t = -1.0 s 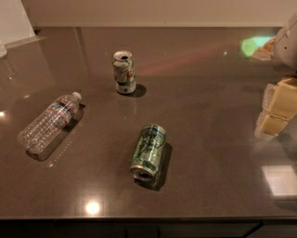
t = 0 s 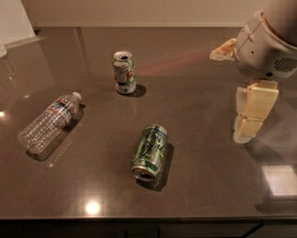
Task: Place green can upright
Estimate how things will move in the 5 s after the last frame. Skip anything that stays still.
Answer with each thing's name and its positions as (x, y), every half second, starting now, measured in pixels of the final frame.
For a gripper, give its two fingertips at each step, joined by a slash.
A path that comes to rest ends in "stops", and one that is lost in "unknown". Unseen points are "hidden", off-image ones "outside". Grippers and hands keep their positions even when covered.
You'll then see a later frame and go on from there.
green soda can: (150, 153) (149, 153) (149, 152) (150, 153) (149, 153) (149, 153) (149, 153) (149, 153) (148, 153) (146, 143) (141, 124)
robot gripper: (210, 57)/(238, 141) (179, 67)/(226, 147) (148, 78)/(215, 153) (128, 106)/(211, 163) (112, 135)/(207, 171) (105, 154)/(199, 179) (101, 158)/(192, 180) (105, 156)/(181, 177) (122, 157)/(163, 169) (124, 147)/(157, 159) (119, 126)/(150, 142)

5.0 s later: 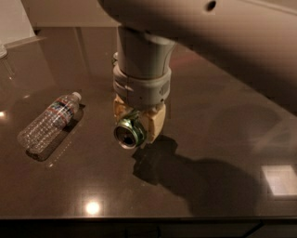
green soda can: (141, 124) (140, 102) (147, 96) (156, 98) (164, 104) (166, 109) (167, 115) (167, 119) (168, 121) (169, 123) (171, 123)
robot gripper: (119, 126)/(150, 142) (121, 97)/(147, 122) (134, 86)/(150, 114) (148, 83)/(154, 113) (159, 88)/(158, 116) (162, 93)/(160, 120) (163, 99)/(161, 125) (164, 103)/(162, 129) (165, 105)/(163, 131) (166, 106)/(164, 133) (167, 106)/(166, 133)

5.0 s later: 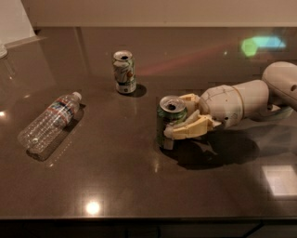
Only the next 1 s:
robot gripper: (167, 106)/(166, 133) (163, 107)/(167, 138) (158, 107)/(169, 142)

